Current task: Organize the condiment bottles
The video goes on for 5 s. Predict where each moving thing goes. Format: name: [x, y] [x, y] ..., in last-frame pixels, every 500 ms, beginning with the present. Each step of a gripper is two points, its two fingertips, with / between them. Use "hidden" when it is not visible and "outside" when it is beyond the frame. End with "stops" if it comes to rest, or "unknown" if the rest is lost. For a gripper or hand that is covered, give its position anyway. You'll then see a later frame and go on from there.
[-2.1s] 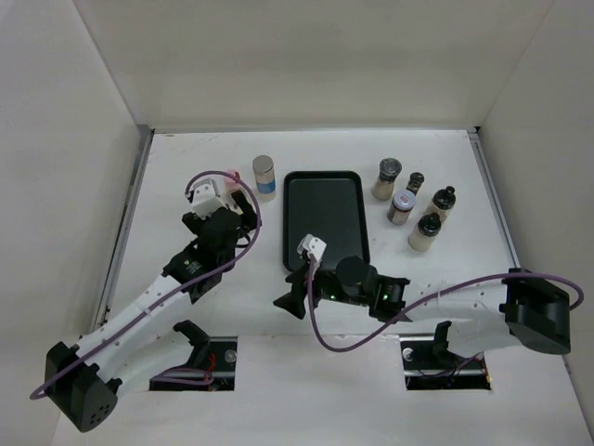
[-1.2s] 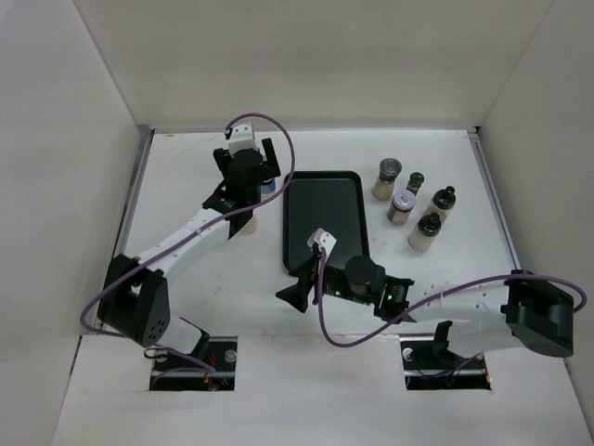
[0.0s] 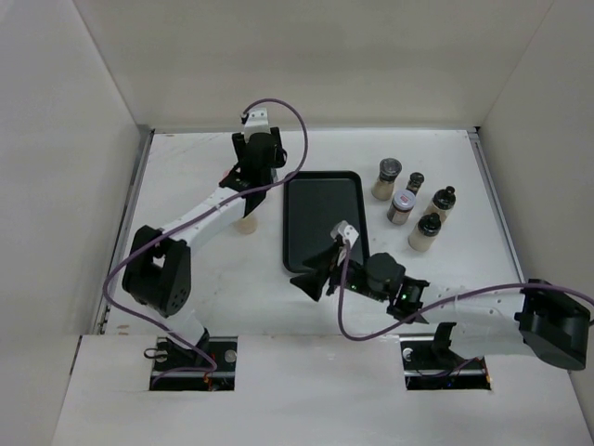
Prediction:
tall blue-label bottle: [265, 174] [294, 171] [301, 177] stops
yellow-capped shaker: [245, 217] [245, 217] [245, 217] hidden hidden hidden hidden hidden hidden [299, 201] [299, 201]
robot's left gripper: [253, 150]/[273, 147] [285, 155]/[305, 154] [287, 157]/[315, 157] [250, 160]/[284, 155] [222, 215]/[251, 208] [230, 209]/[244, 206] [263, 191]/[279, 189] [291, 192]/[306, 192] [284, 194]/[312, 194] [231, 182]/[261, 173] [220, 176]/[243, 169]
robot's right gripper: [290, 278]/[302, 262] [341, 236]/[346, 232] [342, 234]/[350, 229] [339, 236]/[349, 230] [332, 237]/[346, 231] [330, 238]/[344, 232] [330, 238]/[344, 232] [336, 232]/[350, 227] [337, 231]/[352, 226] [339, 232]/[346, 230] [331, 235]/[347, 230]

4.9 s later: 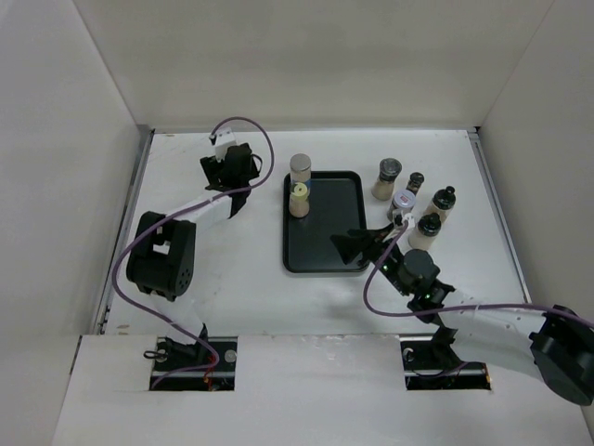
black-capped bottle of white powder: [424, 232] [424, 232] [424, 232] [424, 232] [424, 232] [424, 232] [424, 232] [421, 230] [390, 233] [309, 241] [300, 249]
robot's left gripper: [219, 175]/[244, 166] [225, 182]/[239, 178] [262, 199]/[278, 198] [293, 209]/[308, 209] [284, 207]/[317, 208] [235, 211]/[268, 203] [235, 236]/[263, 225] stops
robot's right gripper: [331, 235]/[348, 230] [331, 235]/[347, 230] [336, 231]/[349, 227] [345, 224]/[359, 222] [350, 222]/[368, 220] [375, 202]/[386, 205] [425, 206]/[453, 223] [419, 218]/[442, 229] [388, 222]/[410, 227] [305, 231]/[326, 228] [286, 236]/[315, 228]

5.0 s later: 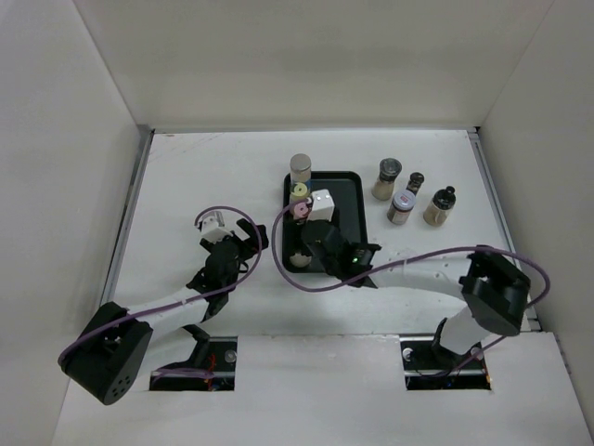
grey-topped grinder bottle: [386, 178] [386, 178] [386, 178] [386, 178] [346, 175] [326, 176] stops
short white-lidded jar: [401, 207] [401, 207] [401, 207] [401, 207] [401, 207] [401, 207] [401, 207] hidden [400, 207] [383, 195] [365, 183]
robot's right gripper: [287, 234]/[316, 226] [377, 156]/[409, 164] [378, 161]/[407, 165] [379, 165]/[400, 168] [334, 158]/[355, 157] [318, 167]/[339, 166] [314, 164]/[340, 164] [346, 165]/[373, 168] [393, 192]/[422, 201] [396, 195]/[416, 201] [359, 167]/[380, 171]

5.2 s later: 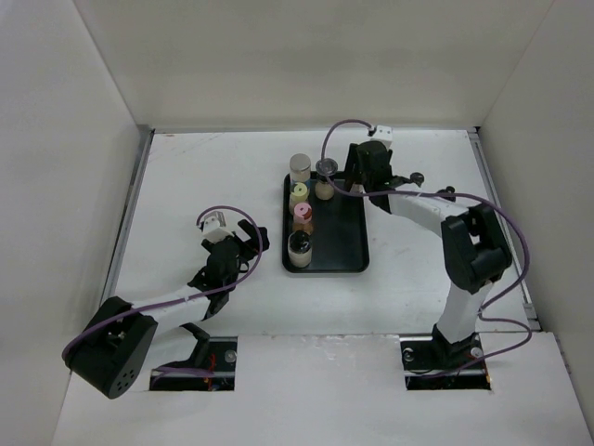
small dark spice bottle: [413, 187] [413, 187] [413, 187] [413, 187] hidden hidden [353, 195] stops
robot's right gripper: [350, 166]/[370, 169] [341, 169]/[362, 172] [352, 158]/[377, 165] [408, 167]/[432, 177] [409, 177]/[422, 181] [382, 178]/[397, 182] [351, 186]/[365, 187] [340, 188]/[361, 191] [382, 169]/[412, 179] [433, 195]/[461, 210] [433, 193]/[453, 203]

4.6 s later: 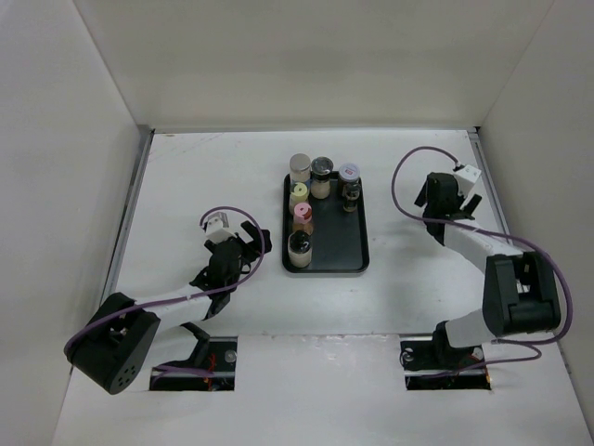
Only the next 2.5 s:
black-capped bottle of tan powder: hidden hidden [384, 203] [361, 213] [350, 218] [350, 218]
robot's right gripper: [432, 198]/[459, 212] [433, 192]/[453, 203] [380, 192]/[403, 198] [345, 207]/[367, 209] [338, 209]/[366, 210] [378, 189]/[406, 199]

